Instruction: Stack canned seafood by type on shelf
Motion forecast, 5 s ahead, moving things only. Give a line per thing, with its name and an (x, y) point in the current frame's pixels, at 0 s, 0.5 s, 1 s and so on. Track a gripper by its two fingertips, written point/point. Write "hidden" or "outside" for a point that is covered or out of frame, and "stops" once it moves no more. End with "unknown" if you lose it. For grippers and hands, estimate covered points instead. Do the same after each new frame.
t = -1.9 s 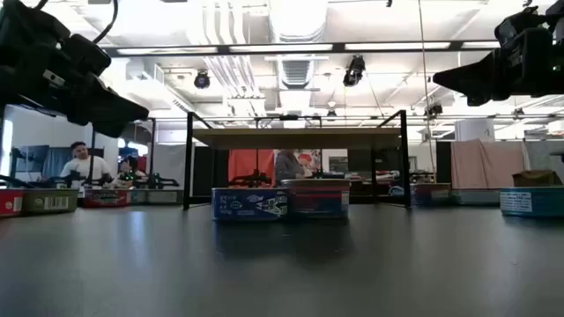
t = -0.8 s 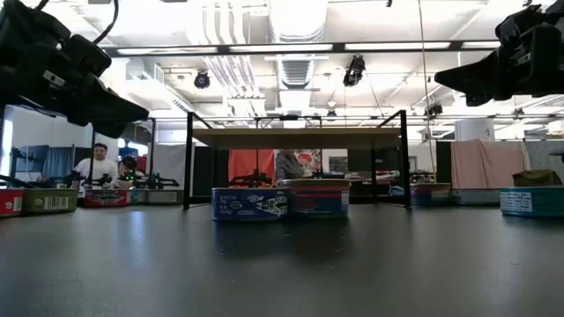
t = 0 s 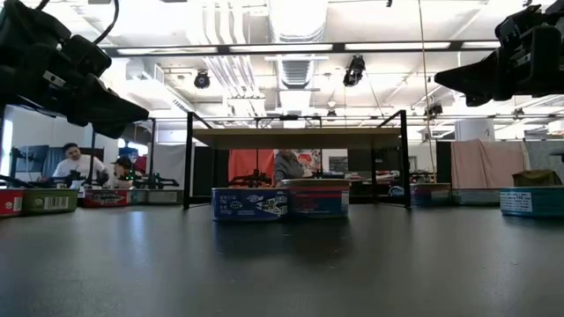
blue and pink salmon can: (316, 199) (316, 199) (316, 199) (316, 199) (311, 199) (344, 200) (398, 202) (420, 203) stops
left gripper: (148, 111)/(146, 116) (148, 111)/(146, 116) (148, 112)/(146, 117) (150, 113)/(148, 118) (153, 101)/(152, 106) (158, 63)/(157, 69) (168, 38)/(167, 43) (200, 33)/(199, 38) (250, 53)/(248, 59) (271, 76)/(268, 82) (292, 98)/(288, 105)
right gripper: (434, 76)/(434, 80) (431, 71)/(432, 76) (417, 99)/(420, 104) (342, 128)/(346, 133) (298, 170)/(303, 173) (321, 175)/(328, 177) (391, 153)/(399, 156) (450, 150)/(460, 155) (477, 162)/(489, 168) (490, 172)/(508, 179) (503, 181)/(528, 191)

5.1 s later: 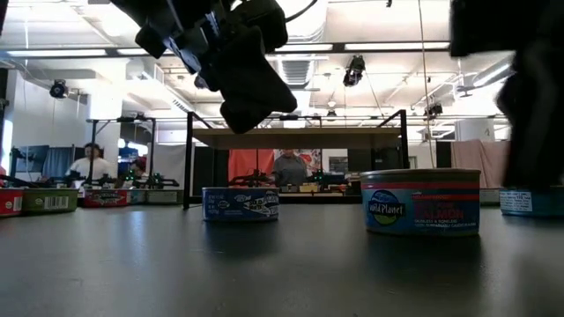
blue and pink salmon can: (420, 203) (420, 203) (420, 203) (423, 203) (426, 203) (418, 201) (398, 198) (390, 196) (397, 203) (414, 203) (449, 204)
left gripper: (296, 103)/(292, 109) (297, 105)/(293, 111) (361, 150)/(356, 157) (363, 189)/(358, 195) (353, 174)/(346, 181) (375, 171)/(369, 177) (402, 166)/(395, 171) (408, 157)/(402, 161) (314, 177)/(308, 181) (354, 227)/(346, 232) (382, 230)/(375, 235)
right gripper: (506, 183)/(531, 193) (502, 185)/(531, 195) (478, 192)/(493, 210) (467, 192)/(477, 218) (483, 205)/(508, 232) (471, 211)/(485, 227) (435, 197)/(421, 205) (423, 189)/(397, 195) (423, 195)/(412, 206) (436, 199)/(435, 212) (460, 203)/(474, 221)

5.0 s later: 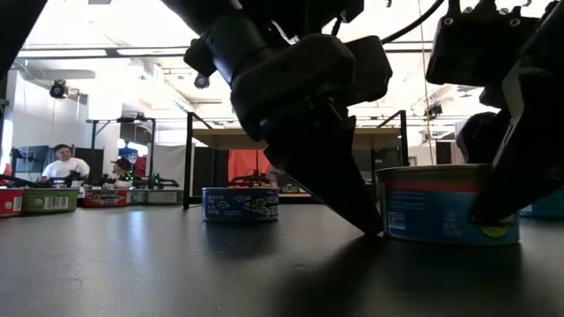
blue and pink salmon can: (449, 204) (454, 205) (462, 205) (416, 173) (339, 72) (310, 92) (317, 115) (314, 116) (310, 117) stops
left gripper: (382, 230)/(375, 235) (390, 231)/(382, 236) (398, 231)/(389, 236) (317, 146)/(305, 151) (278, 37)/(273, 42) (251, 23)/(247, 27) (260, 24)/(257, 29) (289, 70)/(286, 74) (312, 107)/(308, 111) (309, 109)/(305, 113) (300, 84)/(297, 88)
right gripper: (460, 203)/(474, 221) (460, 208)/(488, 231) (464, 211)/(495, 240) (423, 176)/(445, 201) (332, 80)/(357, 90) (295, 101)/(332, 103) (302, 124)/(338, 123) (300, 125)/(335, 125) (299, 126)/(332, 126) (308, 118)/(336, 121) (314, 97)/(337, 106)

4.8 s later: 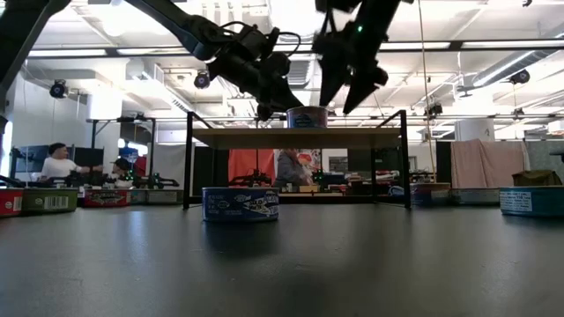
blue and pink salmon can: (308, 118) (308, 118) (308, 118) (314, 120) (333, 124) (353, 126) (364, 127) stops
left gripper: (307, 109)/(303, 113) (291, 46)/(288, 50) (252, 20)/(250, 24) (218, 16)/(216, 21) (207, 20)/(205, 25) (207, 20)/(205, 26) (200, 33)/(198, 38) (183, 65)/(181, 70) (166, 97)/(163, 102) (158, 94)/(155, 99) (157, 90)/(155, 96)
right gripper: (322, 107)/(345, 114) (302, 84)/(325, 95) (300, 97)/(315, 102) (312, 110)/(319, 111) (334, 116)/(339, 116) (354, 119)/(360, 119) (357, 108)/(363, 109) (338, 77)/(344, 78) (320, 46)/(325, 48) (345, 45)/(350, 47) (397, 49)/(401, 50)

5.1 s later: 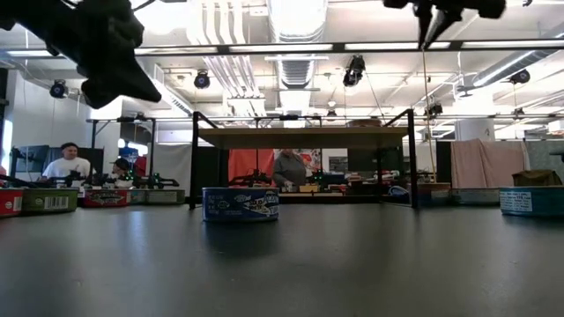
blue and pink salmon can: (430, 195) (430, 195) (430, 195) (430, 195) (442, 195) (470, 195) (483, 195) (474, 195) (452, 197) (441, 200) (428, 205)
left gripper: (161, 96)/(159, 101) (163, 73)/(159, 78) (140, 67)/(136, 71) outside outside outside outside outside outside outside outside
right gripper: (420, 48)/(424, 49) (454, 94)/(463, 97) (425, 147)/(429, 149) (429, 170)/(435, 171) (443, 182)/(449, 183) (470, 179)/(475, 179) (484, 177)/(488, 178) (476, 179)/(481, 179) (456, 180)/(462, 180) (441, 178)/(453, 178) outside

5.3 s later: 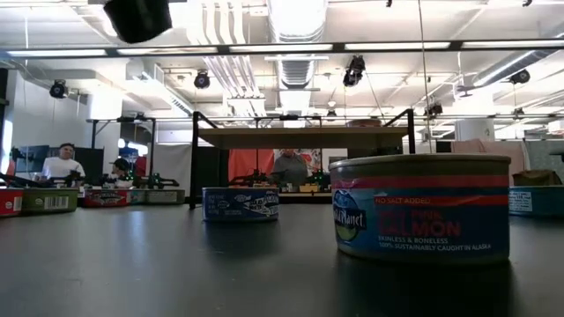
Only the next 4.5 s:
blue and pink salmon can: (420, 209) (383, 207) (296, 202) (294, 202) (295, 202) (296, 202) (301, 203) (312, 205) (337, 205) (337, 205)
left gripper: outside (200, 66)/(188, 75) (135, 74)/(112, 82) (140, 100)/(129, 107) (114, 119)/(103, 125) (60, 125)/(48, 131) (36, 133)/(25, 139) outside (104, 102)/(93, 109) (93, 147)/(83, 154)
right gripper: outside outside (357, 124)/(391, 141) (321, 134)/(360, 148) (280, 159)/(306, 164) (281, 166)/(296, 172) (271, 157)/(294, 163) (307, 168)/(314, 173) (378, 82)/(384, 86) (425, 42)/(551, 194)

